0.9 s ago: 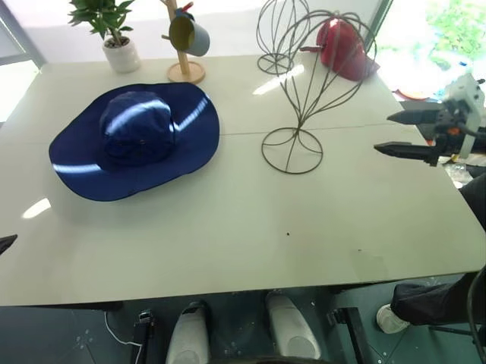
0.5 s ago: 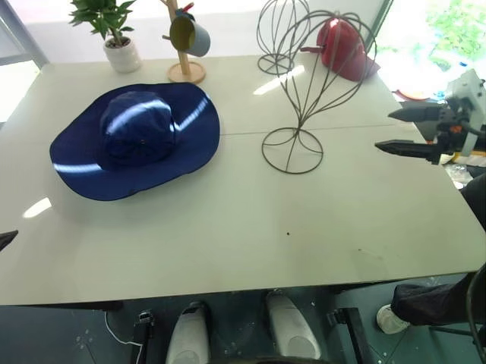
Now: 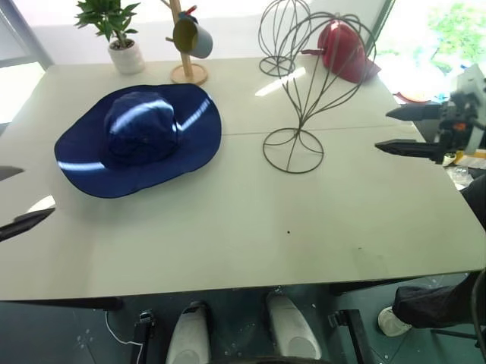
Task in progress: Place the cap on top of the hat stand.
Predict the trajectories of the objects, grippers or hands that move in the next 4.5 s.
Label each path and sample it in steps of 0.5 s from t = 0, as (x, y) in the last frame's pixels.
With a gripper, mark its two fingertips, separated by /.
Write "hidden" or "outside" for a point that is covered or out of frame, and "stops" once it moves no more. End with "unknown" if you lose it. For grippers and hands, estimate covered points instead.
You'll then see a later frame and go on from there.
blue wide-brim hat: (137, 139) (137, 139) (158, 111) (179, 84) (204, 45) (313, 3) (341, 68) (336, 102) (338, 102) (333, 100)
left gripper: (24, 170)/(55, 208) (118, 168)/(128, 211) (140, 130)/(148, 159) (162, 93)/(167, 108) (183, 32)/(187, 36) outside (290, 98)/(289, 102) (272, 124)/(270, 128) (280, 109)/(278, 115) (229, 105)/(228, 149)
right gripper: (385, 115)/(374, 145) (355, 146)/(356, 189) (381, 128)/(375, 172) (407, 110)/(395, 154) (451, 83)/(426, 121) outside outside outside outside outside

